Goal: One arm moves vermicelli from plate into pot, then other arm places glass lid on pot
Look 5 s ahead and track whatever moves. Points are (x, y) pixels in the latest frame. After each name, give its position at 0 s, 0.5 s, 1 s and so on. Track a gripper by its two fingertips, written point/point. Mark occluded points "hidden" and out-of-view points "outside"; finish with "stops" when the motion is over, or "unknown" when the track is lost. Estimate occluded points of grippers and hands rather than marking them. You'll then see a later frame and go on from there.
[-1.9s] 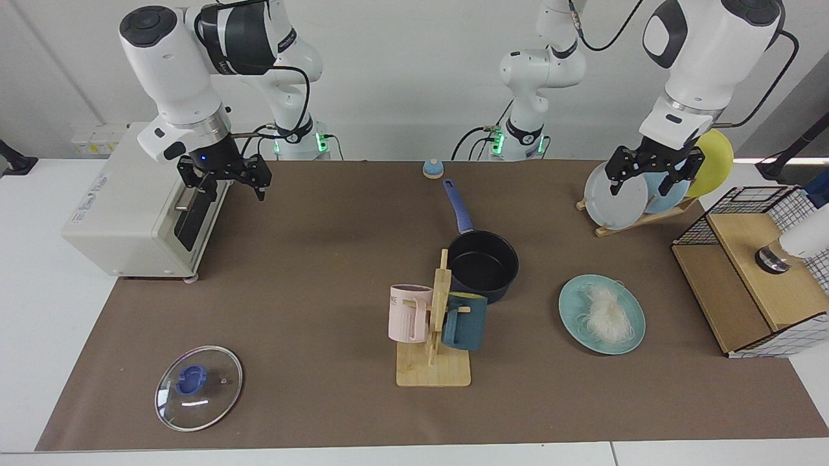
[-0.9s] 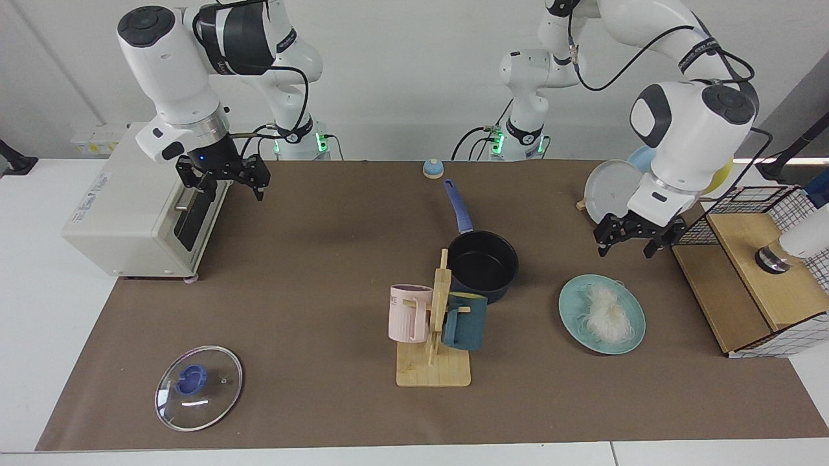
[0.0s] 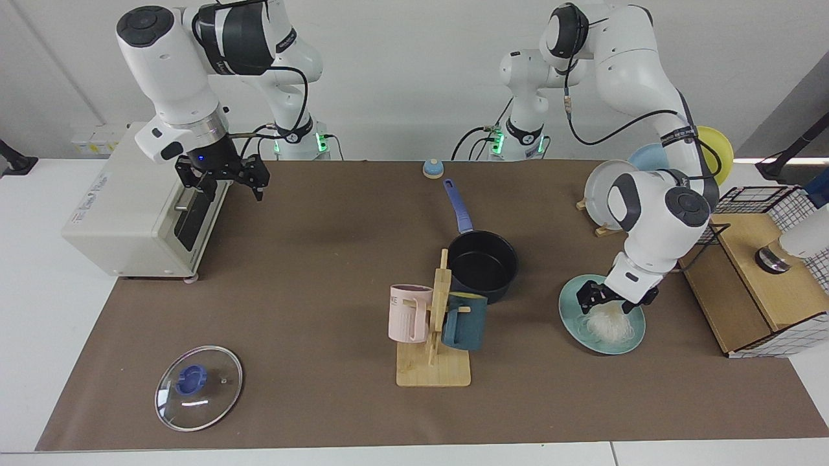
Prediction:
white vermicelli bundle: (607, 318) (608, 320) (609, 322) (611, 315) (616, 278) (570, 264) (515, 263) (497, 270) (489, 275) (485, 274) (482, 272)
robot's left gripper: (586, 310)/(624, 310) (584, 314)/(620, 313) (589, 318)/(614, 317) (594, 316)/(610, 316) (600, 273)/(617, 273) (561, 256)/(578, 254) (494, 251)/(510, 249) (482, 266)/(497, 265) (477, 272)/(492, 270) (471, 266)/(505, 262) (534, 264)/(571, 261)
robot's right gripper: (216, 199)/(260, 198) (215, 199)/(260, 198) (215, 199)/(260, 198) (215, 199)/(260, 198) (215, 199)/(259, 198) (213, 199)/(257, 199) (198, 211)/(244, 212) (186, 298)/(233, 300) (178, 361)/(222, 361) (163, 370)/(206, 371) (173, 378)/(216, 378)

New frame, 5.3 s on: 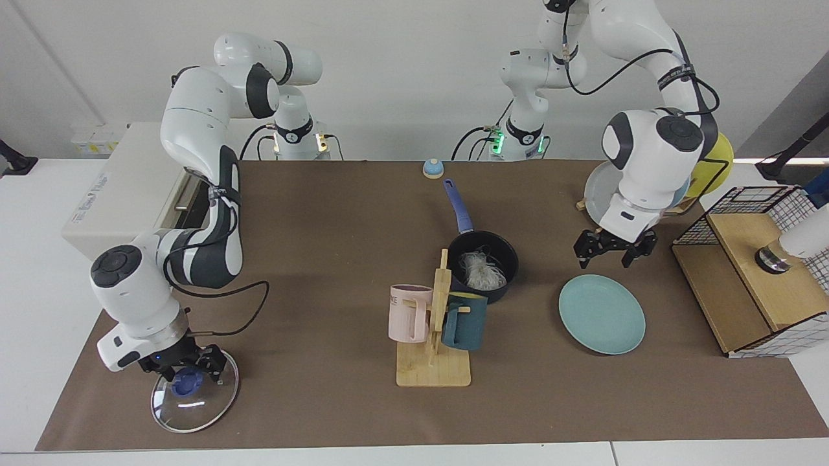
glass lid with blue knob: (194, 388) (193, 388) (197, 371) (239, 308) (330, 240) (418, 220) (468, 237) (484, 267) stops
robot's left gripper: (583, 266)/(622, 264) (616, 243)/(658, 242) (624, 195)/(667, 193) (617, 197)/(659, 194) stops
robot's right gripper: (173, 379)/(216, 379) (175, 385)/(210, 384) (175, 380)/(203, 378) (213, 294)/(243, 291) (326, 232)/(354, 233) (410, 198)/(436, 198) (455, 236)/(480, 237) (472, 262)/(496, 262) (476, 256)/(499, 255) stops

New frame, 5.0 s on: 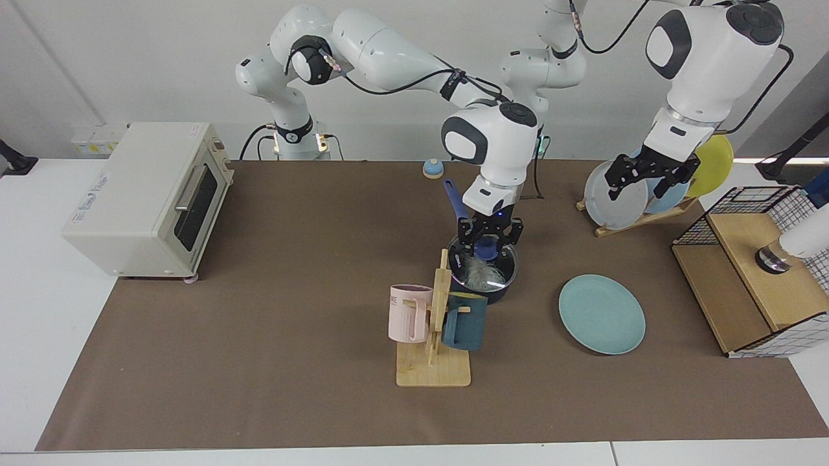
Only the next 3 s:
robot's right gripper: (472, 255)/(494, 255) (461, 245)/(500, 246) (388, 208)/(432, 215) (292, 169)/(336, 177) (253, 179)/(295, 186) (224, 182)/(266, 190) (220, 185)/(262, 192)

